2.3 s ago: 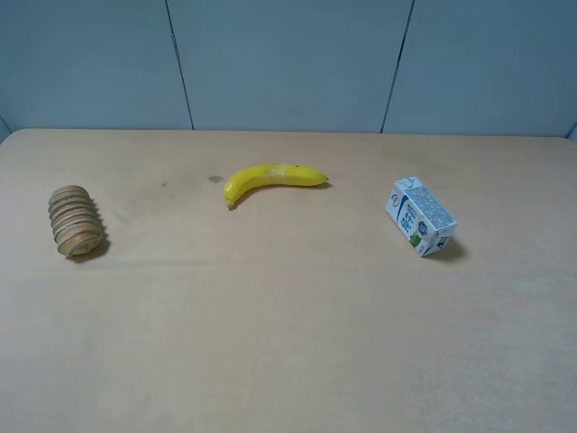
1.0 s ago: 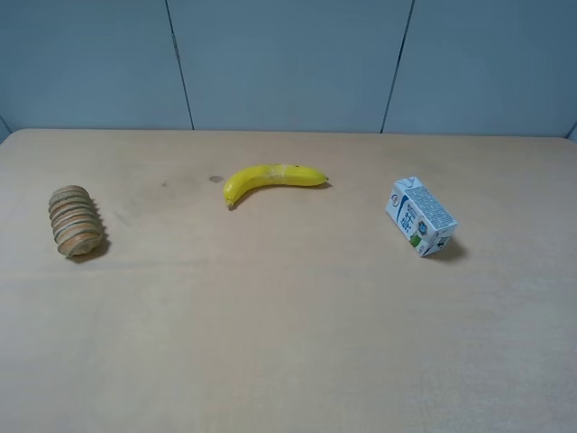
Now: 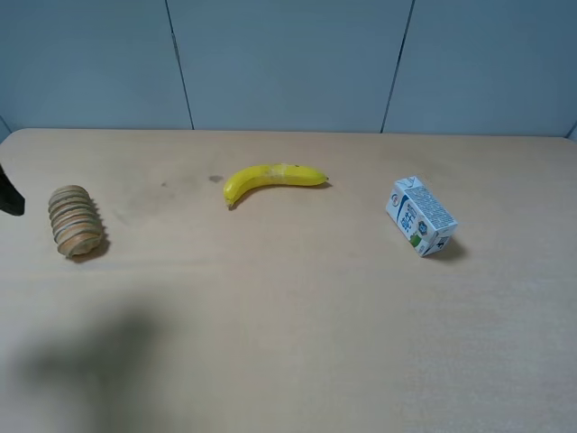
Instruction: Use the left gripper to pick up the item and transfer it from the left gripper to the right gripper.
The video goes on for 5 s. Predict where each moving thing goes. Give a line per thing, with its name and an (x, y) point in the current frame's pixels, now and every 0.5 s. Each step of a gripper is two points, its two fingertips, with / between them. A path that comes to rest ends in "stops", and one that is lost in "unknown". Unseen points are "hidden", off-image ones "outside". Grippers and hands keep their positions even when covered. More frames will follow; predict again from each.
striped spiral bread roll: (76, 221) (76, 221) (76, 221) (76, 221) (75, 221) (75, 222) (73, 210) (61, 163) (87, 138) (175, 166) (286, 189)
left gripper: (0, 244)/(22, 213) (7, 248)/(70, 222) (24, 253)/(100, 229) (39, 253)/(108, 229) (46, 255)/(102, 235) (56, 261)/(92, 247) (59, 248)/(83, 239) (41, 203)/(64, 196) (57, 179)/(79, 177) (132, 197)/(148, 209) (239, 193)/(238, 216)

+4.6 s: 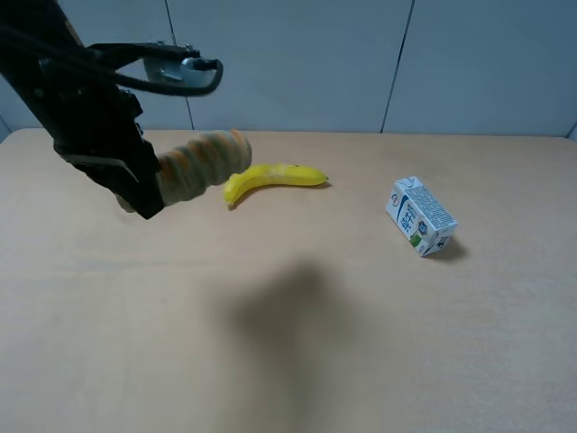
striped spiral bread roll: (186, 170) (300, 191) (335, 228) (345, 218) (354, 209) (363, 199) (360, 201) (357, 202) (356, 203) (358, 206) (362, 204)
left gripper: (142, 199)/(156, 214) (253, 192)/(249, 216) (284, 216)/(281, 244) (293, 207)/(290, 237) (302, 197)/(300, 230) (311, 187)/(309, 223) (313, 171)/(321, 242) (276, 134)/(302, 223) (170, 101)/(218, 193) (23, 128)/(72, 227) outside
right gripper: outside outside (552, 235)/(575, 257) (494, 220)/(513, 240) (436, 205)/(448, 222) (378, 191)/(384, 205) (378, 195)/(383, 206) (380, 197)/(384, 207) stops

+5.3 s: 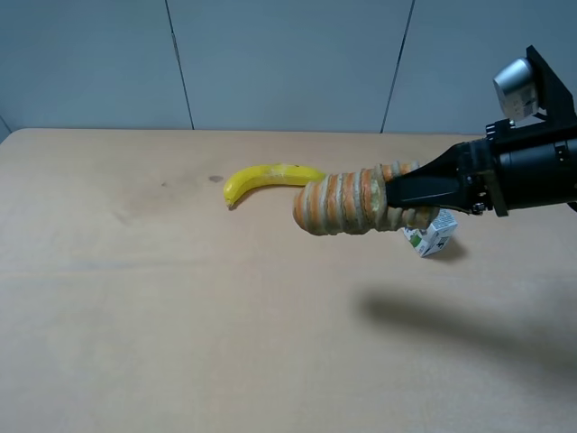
striped spiral bread roll: (365, 199) (366, 201) (377, 210) (386, 219) (373, 251) (361, 283) (363, 301) stops
right gripper: (387, 194)/(390, 206) (387, 196)/(392, 208) (395, 203)/(399, 215) (402, 211)/(406, 224) (389, 243)/(395, 254) (375, 274)/(384, 285) (360, 270)/(402, 283) (384, 221)/(432, 229) (463, 172)/(525, 173) (522, 168)/(575, 170) outside

